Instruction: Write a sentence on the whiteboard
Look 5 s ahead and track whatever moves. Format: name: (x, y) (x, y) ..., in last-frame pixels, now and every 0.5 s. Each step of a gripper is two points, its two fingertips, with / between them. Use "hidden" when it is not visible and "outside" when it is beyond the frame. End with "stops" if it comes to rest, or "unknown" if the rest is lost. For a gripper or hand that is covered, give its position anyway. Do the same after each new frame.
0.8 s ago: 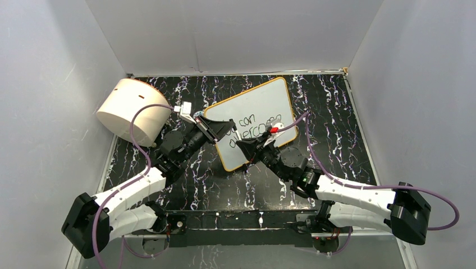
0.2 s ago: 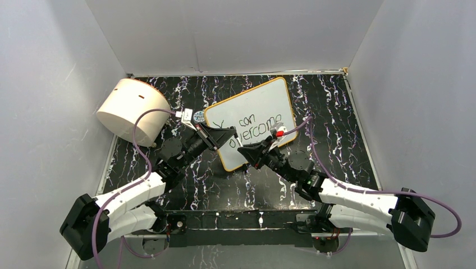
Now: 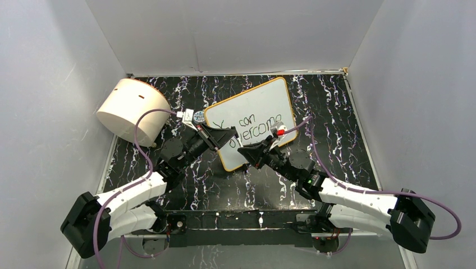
black and white marker pen: (240, 143) (242, 146) (243, 141) (244, 141) (245, 142) (245, 142) (245, 141) (244, 141) (244, 142) (245, 144) (256, 136)
robot's left gripper: (236, 132)/(237, 132) (238, 135)/(239, 135) (238, 143)/(239, 142) (236, 149)/(242, 148) (235, 132)/(244, 129) (238, 126)/(244, 124) (243, 126)/(244, 125) (242, 128)/(243, 128) (240, 130)/(241, 129) (244, 132)/(244, 131) (240, 127)/(246, 127)
robot's right gripper: (239, 146)/(240, 145) (241, 148)/(242, 147) (242, 146)/(243, 145) (244, 135)/(245, 134) (244, 141)/(245, 140) (243, 142)/(245, 141) (243, 142)/(244, 141) (244, 142)/(245, 141) (242, 143)/(243, 142) (244, 144)/(245, 143) (250, 134)/(252, 134)

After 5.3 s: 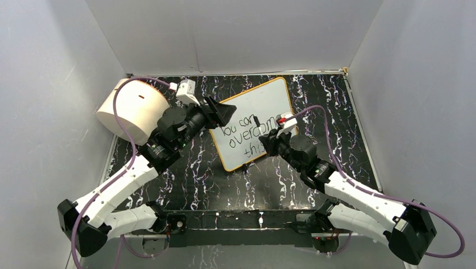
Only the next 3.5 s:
black and white marker pen: (262, 132) (289, 145) (297, 159) stops
robot's left gripper: (222, 107)/(235, 106) (189, 121)/(206, 118) (171, 132)/(189, 130) (165, 134)/(182, 132) (147, 143)/(163, 143) (135, 154)/(155, 155) (137, 159)/(156, 158) (136, 159)/(154, 157)
robot's right gripper: (261, 136)/(262, 135) (294, 146)/(295, 146) (301, 162)/(303, 162) (297, 158)/(309, 163) (312, 135)/(333, 142) (327, 143)/(350, 148) (331, 148)/(354, 154) (331, 148)/(354, 154)

